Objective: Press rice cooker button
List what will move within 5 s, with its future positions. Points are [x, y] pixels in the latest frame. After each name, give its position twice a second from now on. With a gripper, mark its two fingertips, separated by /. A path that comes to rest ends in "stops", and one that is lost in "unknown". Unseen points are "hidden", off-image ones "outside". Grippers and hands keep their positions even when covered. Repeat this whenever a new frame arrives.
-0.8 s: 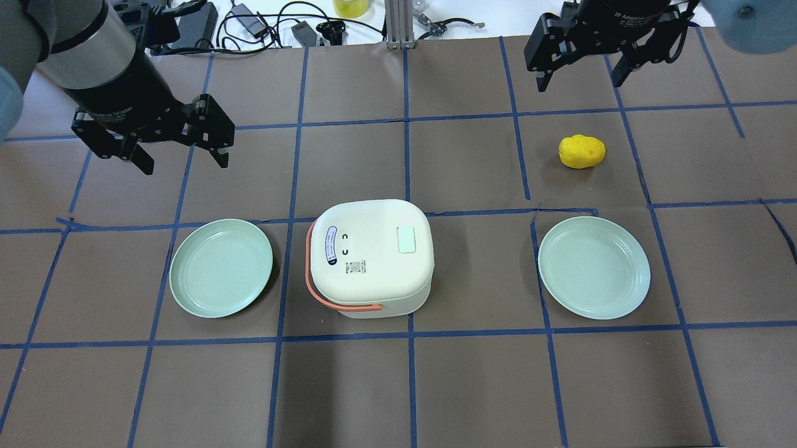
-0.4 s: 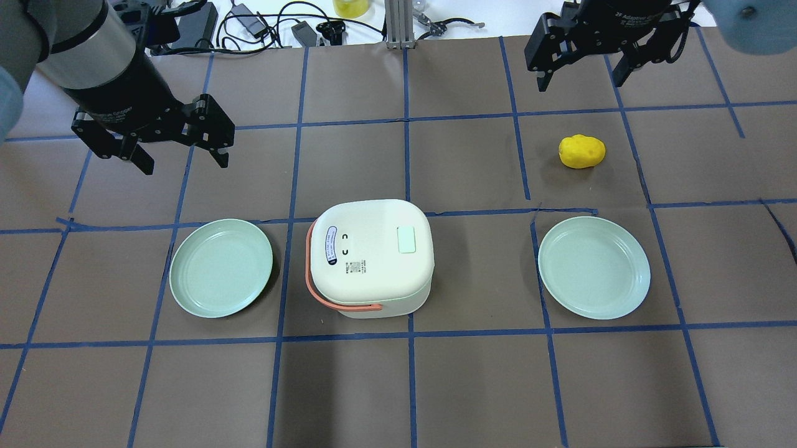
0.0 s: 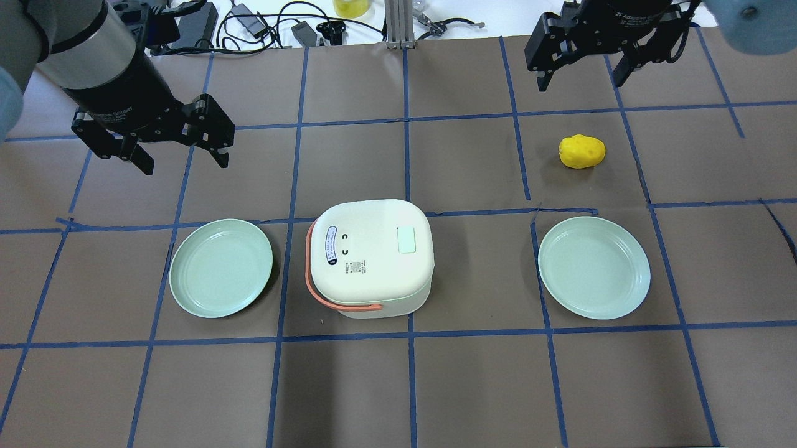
white rice cooker lid: [371, 250] [371, 250] [371, 250] [371, 250] [371, 250] [371, 250] [371, 250] [371, 249] [370, 246] [340, 234] [304, 228]
robot's right gripper: [544, 85]/[613, 81] [544, 87]/[613, 83] [538, 90]/[606, 87] [496, 128]/[527, 127] [454, 184]/[464, 184] [422, 218]/[423, 218] [412, 227]/[412, 227] [408, 238]/[408, 238] [409, 224]/[412, 224] [439, 166]/[480, 165] [497, 115]/[563, 107]

